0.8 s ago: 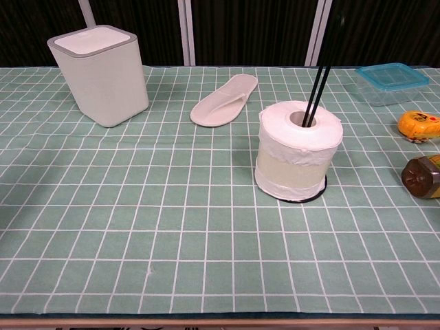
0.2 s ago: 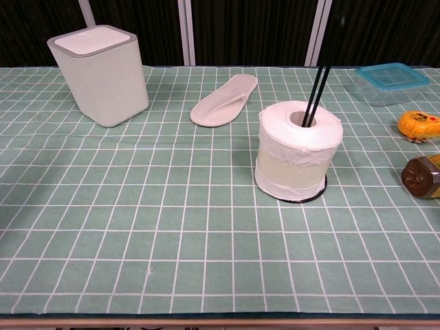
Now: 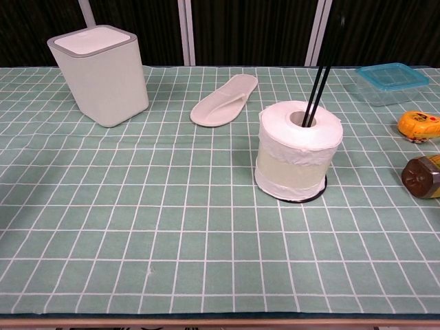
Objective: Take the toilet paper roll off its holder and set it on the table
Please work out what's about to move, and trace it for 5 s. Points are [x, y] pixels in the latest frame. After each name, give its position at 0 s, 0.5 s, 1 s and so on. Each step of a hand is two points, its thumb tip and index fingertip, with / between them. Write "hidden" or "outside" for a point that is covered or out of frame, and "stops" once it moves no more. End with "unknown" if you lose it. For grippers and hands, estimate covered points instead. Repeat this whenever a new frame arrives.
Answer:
white toilet paper roll: [296, 150] [296, 150] [296, 150] [296, 150] [295, 150] [290, 149] [286, 137] [287, 113] hidden hidden [438, 41]
black wire roll holder: [307, 124] [307, 124] [307, 124] [307, 124] [306, 123] [302, 122] [291, 115] [284, 109] [292, 106] [298, 104] [298, 104]
black five-fingered robot hand: outside outside [410, 161]/[408, 91] [356, 177]/[359, 113] [319, 176]/[328, 117] [291, 171]/[306, 115] [282, 151]/[299, 104] [280, 121]/[301, 82] outside outside outside

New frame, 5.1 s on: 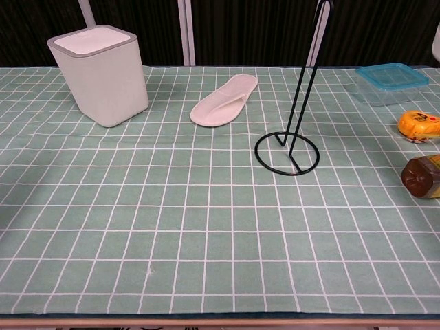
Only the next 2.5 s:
white toilet paper roll: [438, 41] [417, 138] [331, 162] [285, 183] [291, 187] [291, 187]
black five-fingered robot hand: outside outside [339, 187]/[353, 114] [284, 209]/[297, 133] [362, 157]/[357, 79] outside

